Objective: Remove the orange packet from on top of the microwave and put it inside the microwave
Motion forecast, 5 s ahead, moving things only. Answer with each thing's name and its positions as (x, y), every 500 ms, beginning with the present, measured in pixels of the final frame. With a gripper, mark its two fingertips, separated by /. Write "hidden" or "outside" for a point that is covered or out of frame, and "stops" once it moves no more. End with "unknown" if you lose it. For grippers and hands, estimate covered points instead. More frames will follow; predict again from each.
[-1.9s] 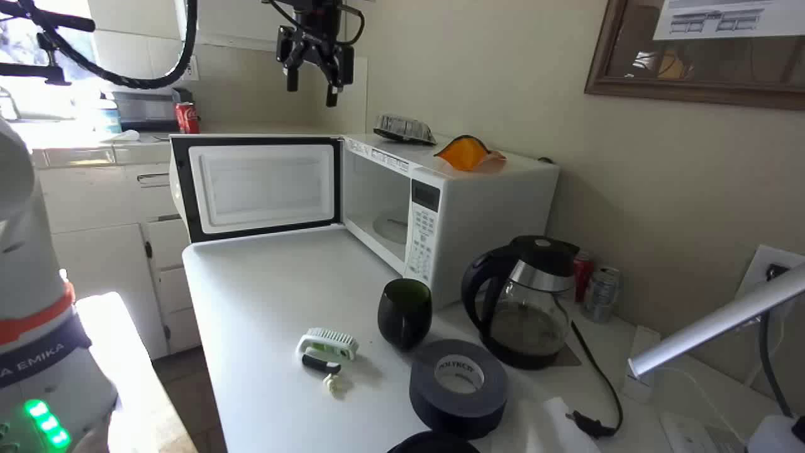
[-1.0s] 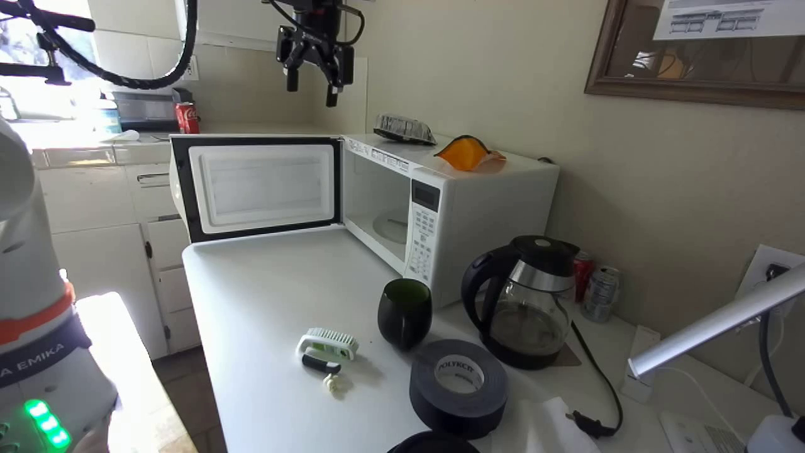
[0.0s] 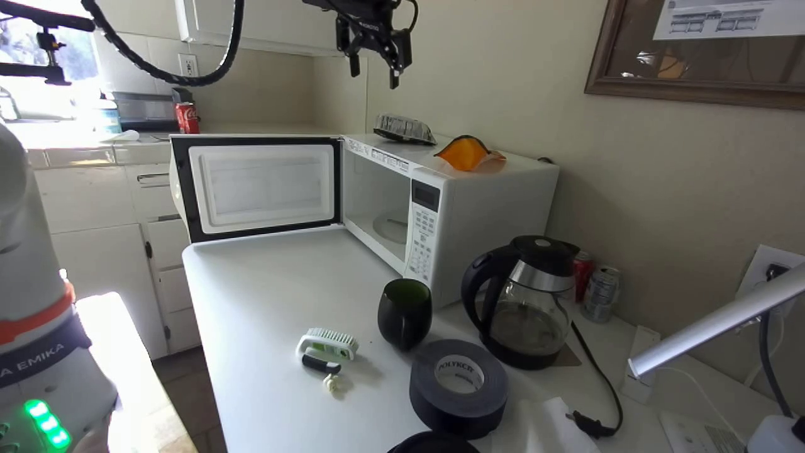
orange packet: (469, 155) (469, 155) (469, 155) (469, 155) (469, 154) (462, 148) (437, 124) (401, 109) (357, 119) (353, 151) (344, 164)
gripper: (395, 88)/(359, 77) (450, 100)/(418, 88) (467, 128)/(443, 113) (473, 139)/(454, 121) (467, 146)/(454, 132) (462, 142)/(461, 140) (448, 122)/(447, 122) (395, 79)/(394, 79) (354, 95)/(354, 94) (349, 136)/(348, 135) (329, 155)/(328, 154)

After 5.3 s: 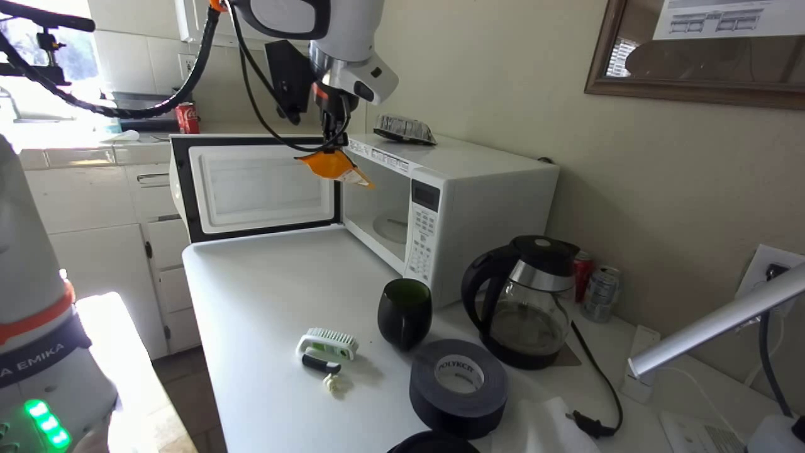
orange packet: (336, 167) (352, 187) (345, 220) (339, 224) (347, 213) (357, 204) (375, 200) (388, 206) (386, 232) stops
gripper: (328, 153)/(328, 152) (345, 171)/(345, 170) (338, 208)/(338, 207) (330, 212)/(330, 211) (337, 203)/(337, 202) (347, 194)/(346, 193) (365, 192)/(364, 191) (377, 193)/(376, 192) (382, 202)/(375, 186) (371, 214)/(357, 187) (331, 220)/(316, 190)

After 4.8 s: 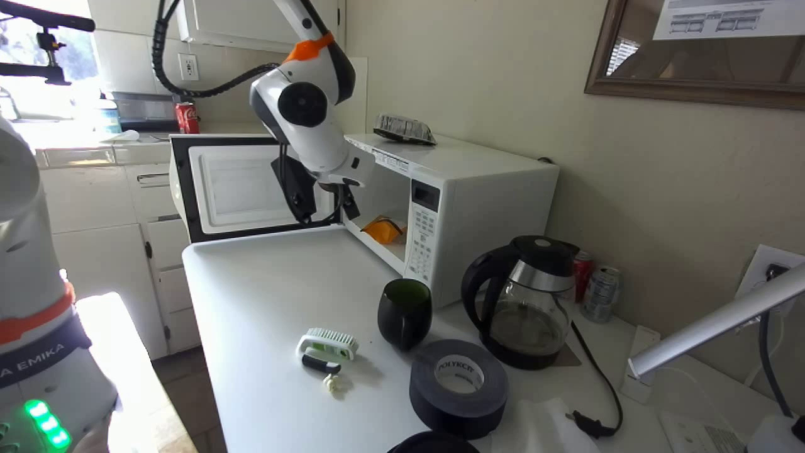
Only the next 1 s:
gripper: (352, 214)/(337, 185) (314, 240)/(300, 211) (305, 266)/(292, 239)

